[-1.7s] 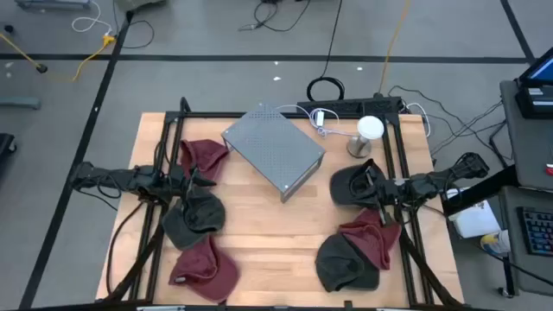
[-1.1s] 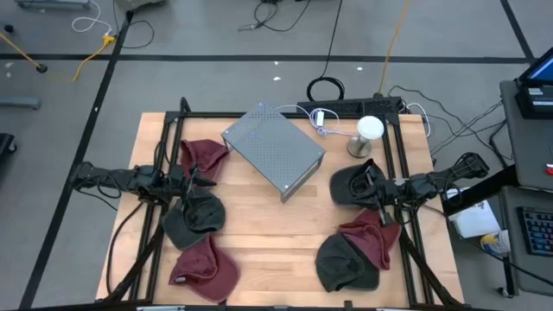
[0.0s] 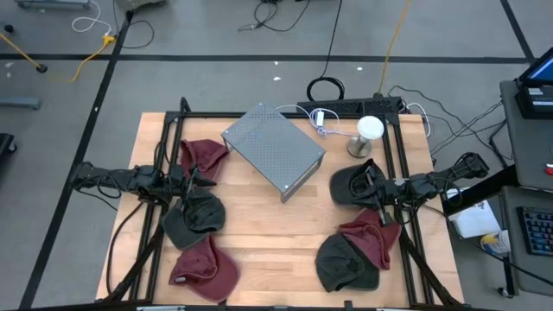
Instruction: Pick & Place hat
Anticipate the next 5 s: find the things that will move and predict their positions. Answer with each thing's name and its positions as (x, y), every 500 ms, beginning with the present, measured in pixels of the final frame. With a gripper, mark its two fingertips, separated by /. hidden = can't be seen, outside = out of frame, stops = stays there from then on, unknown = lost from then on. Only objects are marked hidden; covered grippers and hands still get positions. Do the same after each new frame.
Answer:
robot's right gripper: (348, 205)/(348, 205) (348, 205)/(348, 204) (349, 203)/(349, 203) (354, 192)/(354, 192) (347, 193)/(346, 192) (341, 202)/(341, 202) (356, 201)/(356, 201) (353, 210)/(353, 210) (346, 234)/(346, 234) (353, 224)/(350, 214) (361, 195)/(361, 182)

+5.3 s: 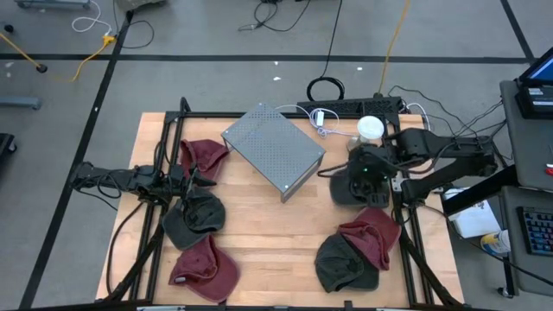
dark grey baseball cap: (359, 185) (359, 185) (359, 185) (359, 185) (359, 185) (359, 185) (358, 187) (357, 187) (353, 182) (321, 177) (296, 174)
robot's right gripper: (360, 193)/(358, 180) (352, 201)/(352, 190) (353, 207)/(354, 196) (348, 209)/(349, 198) (349, 207)/(349, 199) (350, 199)/(350, 198) (351, 195)/(351, 195) (356, 198)/(356, 198) (350, 193)/(350, 193) (316, 182)/(316, 182) (289, 172)/(289, 172)

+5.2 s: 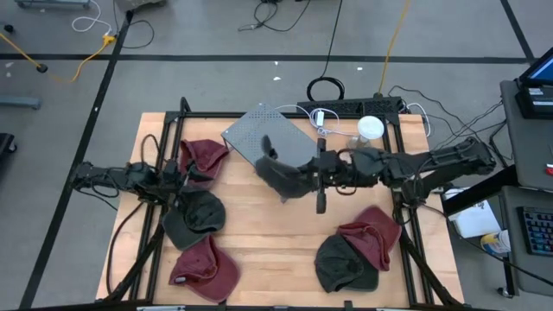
dark grey baseball cap: (285, 173) (273, 182) (277, 192) (283, 202) (286, 207) (284, 207) (276, 184) (250, 141) (224, 98) (215, 81) (247, 96)
robot's left gripper: (211, 180)/(206, 192) (198, 170)/(189, 185) (226, 167)/(219, 185) (264, 173)/(257, 193) (264, 189)/(257, 201) (257, 196)/(256, 196) (248, 174)/(248, 174) (227, 142)/(227, 142) (190, 116)/(190, 117) (178, 110)/(178, 110) (219, 125)/(219, 126)
robot's right gripper: (285, 174)/(285, 174) (293, 178)/(293, 178) (308, 184)/(308, 184) (316, 194)/(316, 194) (317, 195)/(317, 195) (314, 192)/(314, 191) (309, 170)/(302, 161) (309, 145)/(305, 139) (306, 137)/(303, 130) (302, 118)/(295, 113) (298, 118)/(290, 116)

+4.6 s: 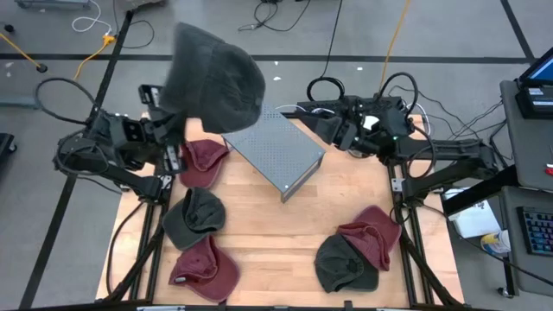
dark grey baseball cap: (214, 79) (255, 100) (270, 112) (271, 117) (275, 117) (279, 118) (299, 131) (344, 122) (324, 113) (301, 108) (281, 103)
robot's left gripper: (186, 113)/(186, 113) (225, 127)/(225, 127) (242, 128)/(242, 129) (244, 135)/(244, 135) (249, 136)/(249, 137) (240, 133)/(240, 134) (261, 145)/(261, 158) (263, 166)/(260, 179) (246, 152)/(244, 166) (228, 139)/(227, 152) (223, 138)/(222, 151)
robot's right gripper: (301, 117)/(294, 113) (299, 119)/(290, 117) (315, 139)/(298, 135) (298, 139)/(289, 142) (291, 138)/(287, 140) (308, 135)/(308, 135) (339, 115)/(338, 115) (357, 100)/(356, 100) (323, 96)/(322, 96) (290, 84)/(290, 84) (258, 72)/(258, 72)

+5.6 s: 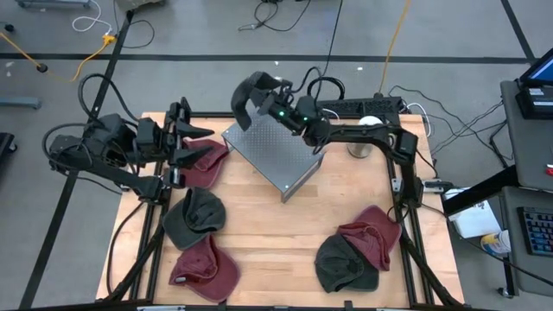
dark grey baseball cap: (257, 98) (252, 109) (248, 118) (244, 125) (249, 126) (255, 126) stops
robot's right gripper: (243, 84)/(243, 84) (236, 99)/(236, 99) (240, 106)/(240, 106) (248, 118)/(249, 119) (264, 120)/(265, 120) (262, 122)/(264, 122) (258, 124)/(271, 127) (261, 129)/(274, 131) (279, 146)/(293, 146) (301, 191)/(311, 180) (339, 210)/(343, 193)

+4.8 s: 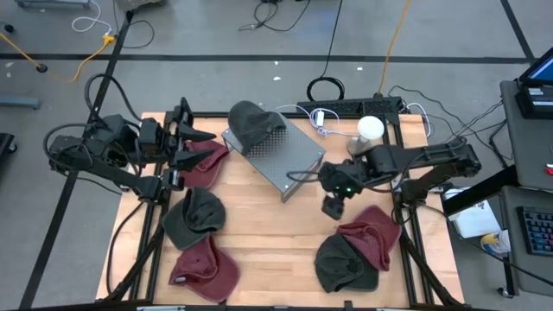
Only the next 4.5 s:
dark grey baseball cap: (347, 263) (347, 263) (347, 263) (347, 263) (347, 263) (344, 261) (337, 255) (325, 228) (336, 177) (308, 165)
robot's left gripper: (216, 137)/(214, 150) (216, 134)/(214, 147) (216, 129)/(215, 141) (220, 131)/(219, 142) (235, 138)/(234, 150) (236, 139)/(235, 150) (236, 139)/(234, 150) (230, 138)/(228, 149) (223, 134)/(221, 145) (223, 142)/(219, 154)
robot's right gripper: (327, 206)/(334, 191) (346, 226)/(348, 207) (361, 260)/(362, 242) (370, 304)/(368, 284) (363, 296)/(363, 278) (358, 280)/(359, 269) (356, 278)/(356, 278) (349, 247)/(349, 247) (359, 203)/(359, 202) (333, 186)/(333, 185)

